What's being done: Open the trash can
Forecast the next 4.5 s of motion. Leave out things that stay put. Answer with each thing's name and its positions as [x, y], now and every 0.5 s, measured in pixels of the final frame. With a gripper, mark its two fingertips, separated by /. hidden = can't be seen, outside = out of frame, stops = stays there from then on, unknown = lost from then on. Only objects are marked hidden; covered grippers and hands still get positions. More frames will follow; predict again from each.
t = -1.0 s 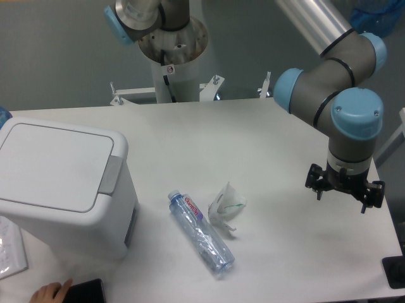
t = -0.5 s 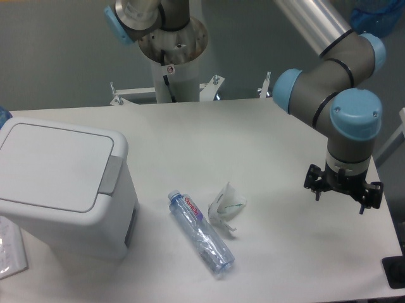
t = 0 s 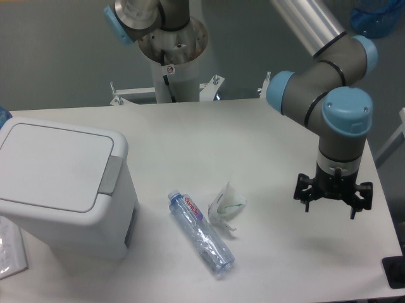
white trash can lid: [54, 166] [54, 166] [54, 166] [54, 166] [54, 166] [54, 166] [54, 166] [46, 162] [23, 149] [8, 140]
gripper: [351, 216]/[309, 209] [318, 227]/[275, 225] [221, 219]/[174, 209] [157, 198]/[109, 183] [153, 197]/[106, 182] [152, 189]/[106, 174] [157, 192]/[111, 179] [158, 194]/[112, 180] [160, 194]/[114, 181] [213, 198]/[164, 188]

